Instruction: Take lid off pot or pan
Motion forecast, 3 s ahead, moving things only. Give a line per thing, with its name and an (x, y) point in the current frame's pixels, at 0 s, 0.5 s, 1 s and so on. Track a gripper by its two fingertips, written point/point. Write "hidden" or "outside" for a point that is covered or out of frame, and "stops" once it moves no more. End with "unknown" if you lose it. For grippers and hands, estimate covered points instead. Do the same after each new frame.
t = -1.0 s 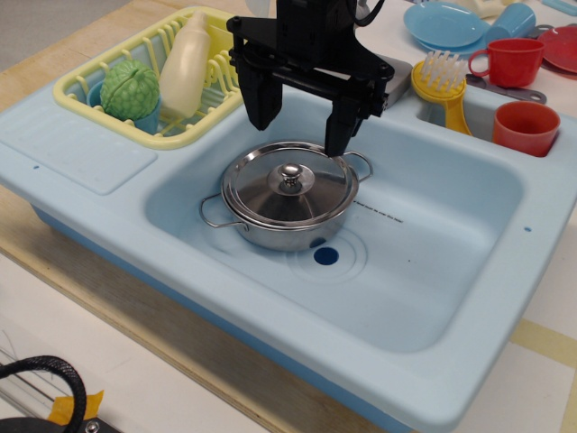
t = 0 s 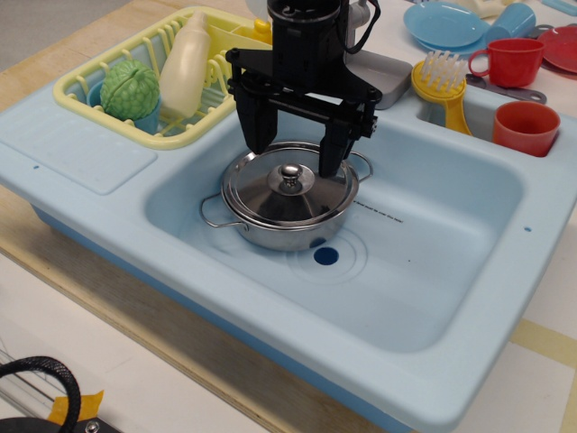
round steel lid: (290, 184) (290, 184) (290, 184) (296, 184) (309, 179) (356, 222) (387, 272)
black robot gripper: (258, 152)/(327, 176) (251, 166)/(319, 187) (262, 179)/(307, 189) (282, 188)/(305, 192) (294, 185)/(318, 189) (338, 229)/(367, 232) (367, 281)/(399, 284)

